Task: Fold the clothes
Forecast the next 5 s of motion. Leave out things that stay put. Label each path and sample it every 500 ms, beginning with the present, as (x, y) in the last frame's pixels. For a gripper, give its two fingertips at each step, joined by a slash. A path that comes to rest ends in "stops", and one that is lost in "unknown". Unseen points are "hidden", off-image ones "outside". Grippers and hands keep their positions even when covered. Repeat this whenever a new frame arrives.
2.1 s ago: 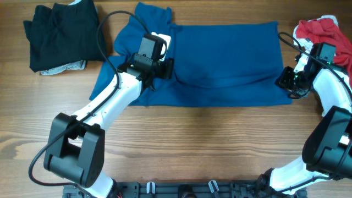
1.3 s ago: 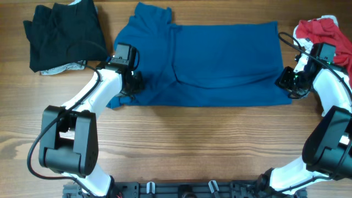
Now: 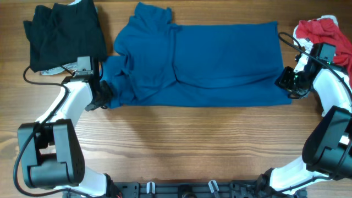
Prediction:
blue t-shirt: (196, 64) (195, 64) (194, 65) (187, 69) (184, 71) (188, 78) (195, 90) stops
robot's left gripper: (101, 101)/(103, 100) (99, 103)/(108, 97) (106, 103)/(106, 103) (88, 116)/(88, 116) (89, 116)/(89, 116) (94, 128)/(94, 128) (90, 116)/(97, 109) (121, 53)/(135, 48) (120, 48)/(134, 45) (132, 50)/(132, 50) (132, 57)/(132, 57)
robot's right gripper: (276, 83)/(285, 87) (276, 83)/(285, 87) (276, 83)/(285, 87) (278, 85)/(287, 90) (267, 100)/(277, 106) (290, 112)/(290, 112) (293, 102)/(301, 110) (287, 83)/(296, 91) (282, 82)/(292, 90) (283, 82)/(292, 89) (283, 45)/(298, 51)

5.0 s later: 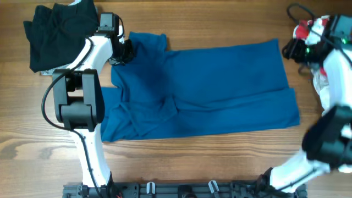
blue t-shirt: (195, 90) (195, 90) (195, 90) (196, 91) (194, 104) (194, 108) (194, 109) stops
robot's left gripper: (131, 57)/(131, 57) (132, 57)/(132, 57) (132, 58)/(132, 58) (130, 47)/(130, 47) (122, 71)/(122, 71) (124, 92)/(124, 92) (116, 91)/(116, 91) (115, 127)/(115, 127) (123, 89)/(133, 82) (155, 101)/(167, 95) (162, 114)/(162, 114)
robot's right gripper: (283, 50)/(298, 56) (267, 36)/(282, 40) (272, 41)/(274, 41) (279, 49)/(280, 49) (297, 78)/(298, 78) (296, 88)/(299, 89) (303, 91)/(305, 92) (303, 92)/(305, 93) (302, 90)/(305, 91) stops

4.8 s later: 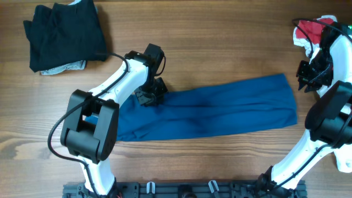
blue t-shirt: (195, 111) (195, 111) (191, 110) (177, 106) (176, 106) (188, 101) (181, 103) (177, 104) stops
robot's left gripper: (158, 105)/(160, 104) (173, 121)/(182, 118) (124, 101)/(124, 101) (96, 94)/(97, 92) (93, 106)/(101, 94) (93, 103)/(101, 93) (96, 102)/(104, 92) (96, 102)/(104, 92) (96, 102)/(104, 92) (96, 103)/(104, 92) (97, 108)/(106, 96)
robot's right gripper: (300, 89)/(304, 91) (300, 89)/(304, 90) (299, 87)/(303, 89) (292, 85)/(299, 88) (264, 104)/(276, 108) (278, 85)/(278, 85) (238, 79)/(238, 78) (203, 90)/(211, 87) (194, 85)/(204, 82) (196, 95)/(199, 95) (198, 105)/(205, 101)

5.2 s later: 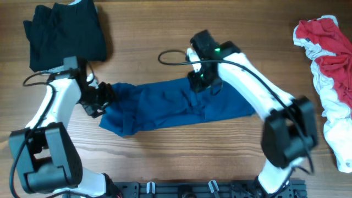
blue t-shirt: (177, 104) (159, 99) (141, 94) (145, 91) (159, 92) (158, 92) (159, 97) (161, 103) (162, 105) stops
robot's left gripper: (107, 111)/(121, 100) (116, 112)/(131, 105) (94, 92)/(95, 91) (135, 60)/(135, 59) (171, 83)/(181, 81) (130, 74)/(142, 69) (131, 82)/(144, 76) (129, 93)/(133, 91) (129, 103)/(129, 103) (130, 103)/(130, 103) (129, 106)/(130, 106)
robot's right gripper: (192, 88)/(202, 83) (198, 77)/(209, 74) (211, 71)/(223, 69) (231, 66)/(243, 65) (231, 67)/(244, 66) (174, 93)/(184, 83) (167, 99)/(171, 91) (188, 115)/(190, 113) (209, 110)/(213, 110) (173, 106)/(182, 99) (208, 108)/(216, 106)

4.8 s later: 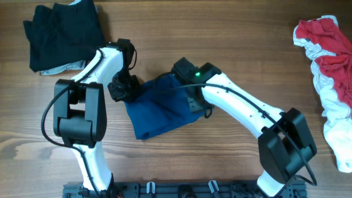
blue t-shirt: (163, 106) (164, 106) (163, 105) (166, 104) (166, 103) (166, 99) (77, 29) (73, 34) (67, 37) stops
robot's left gripper: (130, 103)/(130, 103) (123, 84)/(137, 78) (132, 102)/(135, 101) (126, 102)/(144, 92) (150, 87)/(162, 78) (157, 83)/(157, 83) (55, 9)/(56, 9) (43, 17)/(44, 16) (7, 22)/(29, 5) (64, 23)/(86, 12) (89, 29)/(109, 21)
robot's right gripper: (205, 106)/(206, 106) (195, 113)/(203, 110) (193, 108)/(200, 107) (199, 84)/(207, 80) (199, 76)/(211, 73) (206, 70)/(218, 67) (207, 71)/(219, 68) (207, 71)/(219, 69) (206, 72)/(219, 69) (205, 72)/(219, 69) (202, 71)/(221, 67)

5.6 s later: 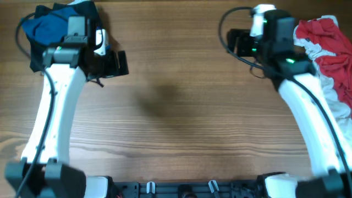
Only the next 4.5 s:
robot's left gripper: (98, 72)/(127, 67) (76, 95)/(108, 89) (78, 104)/(110, 98) (78, 105)/(110, 99) (78, 105)/(110, 99) (78, 105)/(110, 99) (78, 105)/(110, 99) (80, 119)/(109, 113) (86, 105)/(116, 105) (93, 104)/(122, 106)
robot's right gripper: (230, 34)/(260, 34) (254, 65)/(286, 68) (240, 65)/(268, 68) (248, 95)/(277, 94) (245, 103)/(275, 99) stops

